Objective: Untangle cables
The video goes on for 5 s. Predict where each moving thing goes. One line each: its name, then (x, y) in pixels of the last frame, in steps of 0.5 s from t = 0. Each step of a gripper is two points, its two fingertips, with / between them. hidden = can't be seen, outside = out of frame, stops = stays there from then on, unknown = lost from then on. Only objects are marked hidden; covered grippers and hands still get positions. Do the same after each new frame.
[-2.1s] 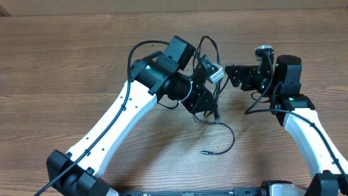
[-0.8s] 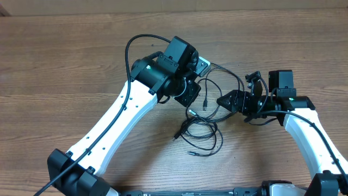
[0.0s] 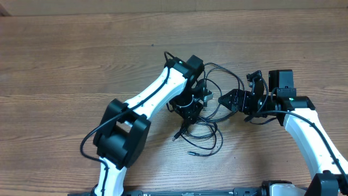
tangled black cables: (209, 115) (209, 115) (208, 107) (204, 94) (200, 89) (193, 89) (191, 93) (198, 94) (202, 95) (205, 89) (206, 88)
robot's left gripper: (190, 119)/(194, 123) (186, 121)/(192, 126) (191, 125)/(192, 125) (191, 81)/(191, 81) (182, 76)/(182, 76) (171, 81)/(171, 81) (185, 72)/(185, 72) (193, 67)/(194, 72) (180, 63)/(198, 86) (180, 80)/(208, 80) (182, 88)/(208, 74)
robot's right gripper: (221, 101)/(236, 105) (221, 100)/(236, 104) (221, 99)/(236, 103) (220, 97)/(236, 101) (214, 90)/(225, 90) (213, 90)/(222, 79) (213, 98)/(222, 79) (218, 93)/(218, 93) (218, 91)/(218, 91) (218, 83)/(218, 83) (218, 79)/(218, 79)

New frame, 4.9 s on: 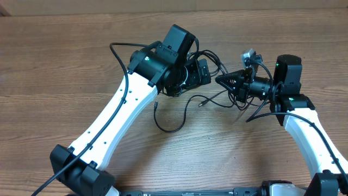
tangled black cables: (206, 88) (206, 88) (206, 89) (203, 94) (202, 102) (206, 105) (209, 106) (208, 107) (204, 105) (209, 105) (209, 105)
robot's left gripper: (185, 86)/(209, 77) (180, 88)/(202, 68) (189, 78)/(195, 73) (189, 69)/(189, 69) (184, 74)/(185, 74) (195, 75)/(195, 76) (199, 76)/(199, 76) (194, 63)/(194, 63) (189, 68)/(189, 68) (203, 75)/(203, 75) (201, 68)/(201, 68)
robot's right gripper: (218, 79)/(218, 79) (216, 79)/(216, 79) (215, 82)/(215, 82) (214, 89)/(217, 77) (214, 84)/(221, 74) (216, 81)/(221, 76) (220, 80)/(220, 80) (217, 90)/(217, 90) (215, 90)/(220, 82) (220, 84)/(224, 80) (221, 89)/(221, 89)

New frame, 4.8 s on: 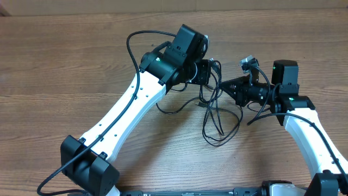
tangled black cables: (210, 106) (207, 104) (204, 103) (210, 106) (213, 107) (214, 109) (209, 111) (207, 109) (197, 115) (190, 119) (186, 117)
robot's left gripper: (206, 73)/(206, 73) (195, 61)/(195, 61) (193, 68)/(193, 68) (209, 76)/(209, 76) (214, 73)/(214, 73) (206, 66)/(206, 66) (197, 73)/(197, 73) (186, 61)/(186, 61) (155, 69)/(171, 74) (145, 73)/(176, 85) (124, 70)/(156, 75)
robot's right gripper: (221, 85)/(221, 85) (220, 91)/(220, 91) (219, 87)/(228, 83) (220, 84)/(226, 80) (222, 86)/(222, 86) (218, 91)/(218, 91) (216, 90)/(231, 85) (217, 90)/(233, 85) (217, 90)/(233, 86) (217, 91)/(233, 88) (217, 92)/(234, 89)

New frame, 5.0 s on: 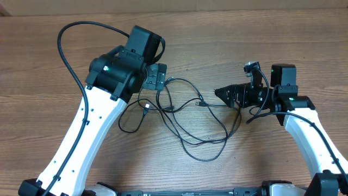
robot's left gripper: (124, 70)/(156, 75) (123, 74)/(155, 80) stops
robot's right gripper: (217, 92)/(234, 89) (218, 94)/(234, 90) (218, 95)/(234, 91) (218, 95)/(235, 91) (215, 98)/(232, 93) (213, 96)/(230, 91) (219, 101)/(239, 97) (219, 101)/(240, 97) (219, 101)/(240, 97) (219, 101)/(240, 98) (211, 109)/(231, 101)

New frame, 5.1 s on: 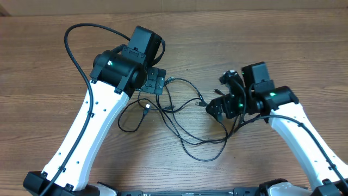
robot's right gripper: (208, 110)/(229, 100) (204, 113)/(222, 104) (204, 113)/(210, 110) (207, 111)/(207, 111) (201, 107)/(214, 101) (202, 104)/(217, 96) (201, 103)/(217, 95) (201, 105)/(217, 97) stops

